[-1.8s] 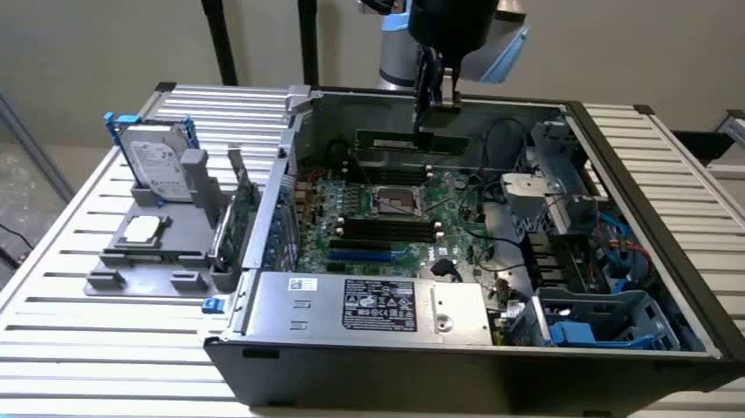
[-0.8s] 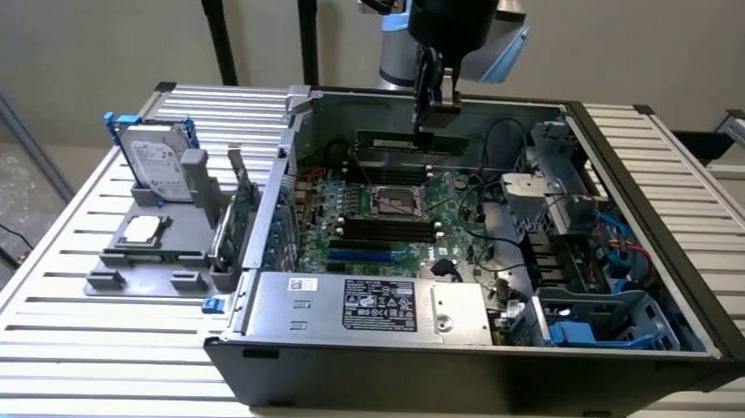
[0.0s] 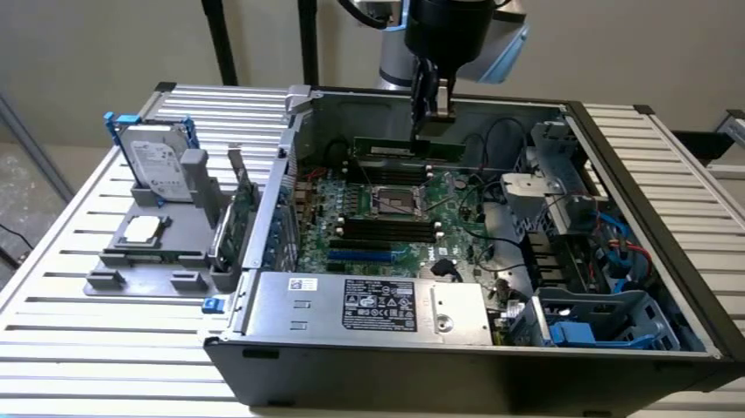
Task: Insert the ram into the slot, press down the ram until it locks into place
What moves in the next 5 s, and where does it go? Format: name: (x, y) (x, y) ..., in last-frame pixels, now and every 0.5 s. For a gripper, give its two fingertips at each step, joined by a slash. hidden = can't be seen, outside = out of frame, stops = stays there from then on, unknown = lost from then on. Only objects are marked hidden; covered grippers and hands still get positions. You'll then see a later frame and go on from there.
green RAM stick: (409, 150) (404, 156) (400, 161) (399, 167) (397, 173) (396, 179) (396, 184) (395, 190) (395, 195) (394, 202) (393, 209)
gripper: (417, 148)/(417, 150) (412, 154)/(413, 156) (408, 160)/(408, 161) (405, 165)/(406, 167) (405, 171)/(405, 173) (404, 177)/(404, 179) (404, 184)/(404, 186) (403, 192)/(404, 194) (403, 198)/(403, 200) (402, 203)/(402, 205) (401, 208)/(402, 210)

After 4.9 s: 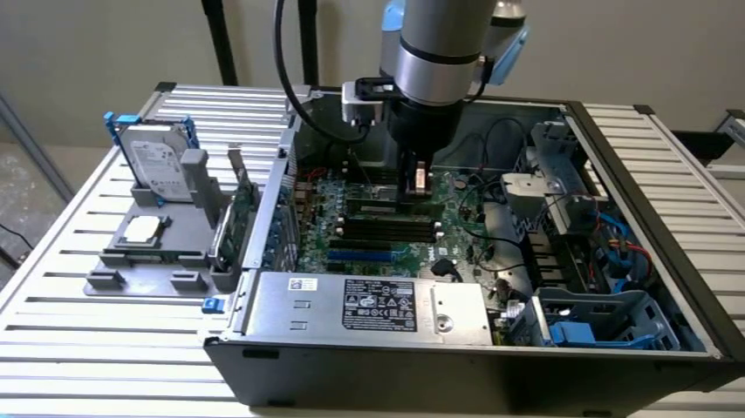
green RAM stick: (393, 208) (393, 214) (393, 218) (393, 220) (392, 222) (392, 225) stops
gripper: (402, 207)/(402, 209) (401, 212)/(401, 214) (401, 216)/(401, 218) (402, 220)/(402, 222) (402, 221)/(402, 223) (401, 221)/(401, 223) stops

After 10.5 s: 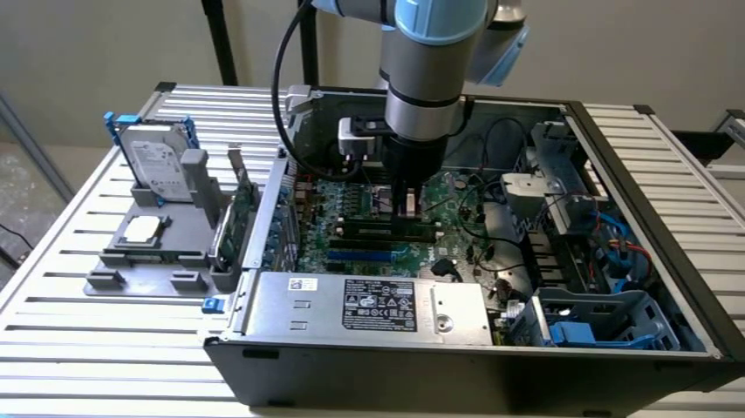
gripper: (396, 226)/(397, 231) (397, 219)/(398, 228) (396, 214)/(397, 221) (395, 214)/(395, 215) (395, 214)/(395, 215) (395, 214)/(395, 215) (395, 214)/(395, 215) (394, 215)/(394, 216) (392, 220)/(392, 220) (390, 224)/(390, 224) (389, 228)/(389, 228)

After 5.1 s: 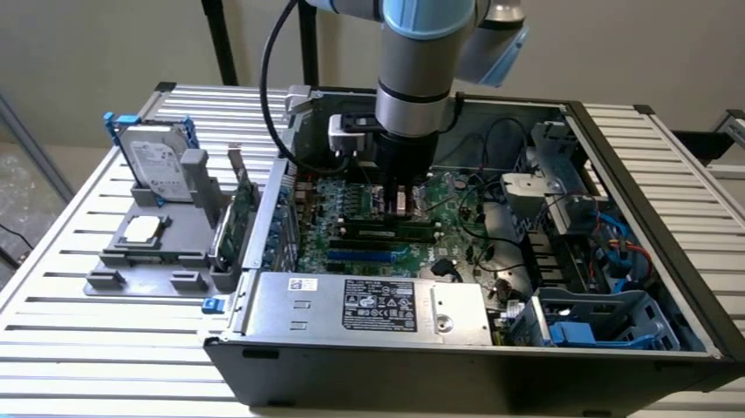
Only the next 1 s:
gripper: (389, 228)/(389, 228) (391, 220)/(391, 221) (398, 211)/(398, 211)

